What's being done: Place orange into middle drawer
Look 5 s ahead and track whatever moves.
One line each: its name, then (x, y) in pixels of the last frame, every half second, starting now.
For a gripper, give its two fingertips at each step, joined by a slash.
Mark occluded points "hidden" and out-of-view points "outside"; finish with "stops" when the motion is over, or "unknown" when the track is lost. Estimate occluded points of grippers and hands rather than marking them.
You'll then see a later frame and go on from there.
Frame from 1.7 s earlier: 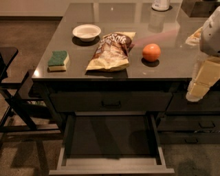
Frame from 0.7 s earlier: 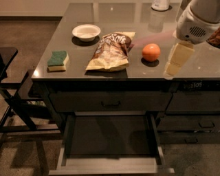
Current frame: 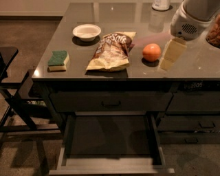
robot gripper: (162, 71)/(170, 32) (156, 65)/(166, 32) (152, 61)/(162, 32) (150, 59)/(159, 33) (147, 59)/(157, 36) (146, 61)/(155, 39) (147, 63)/(155, 42) (148, 64)/(155, 44) (149, 62)/(154, 46) (150, 61)/(154, 48) (150, 61)/(153, 48)

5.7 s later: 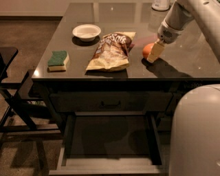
orange: (152, 52) (155, 56) (159, 60) (163, 65) (168, 76) (169, 82) (167, 98) (160, 113) (155, 120) (144, 128) (138, 134)
robot gripper: (150, 61)/(153, 48) (153, 66)/(157, 52) (157, 71)/(160, 56) (162, 77)/(165, 62) (168, 89)/(170, 72) (168, 95)/(170, 78) (166, 110)/(168, 94) (159, 124)/(161, 109) (153, 130)/(155, 116) (141, 137)/(144, 124) (135, 141)/(138, 129)

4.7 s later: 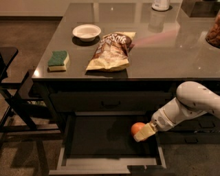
orange: (140, 131) (138, 135) (136, 138) (135, 141) (134, 144) (129, 147) (123, 149) (119, 149) (114, 150) stops
robot gripper: (136, 140)/(140, 127) (134, 142)/(137, 130) (132, 145)/(135, 133) (130, 146)/(133, 136) (128, 148)/(131, 139) (124, 150)/(127, 142) (118, 152)/(120, 143) (113, 152)/(116, 144) (109, 152)/(112, 145) stops

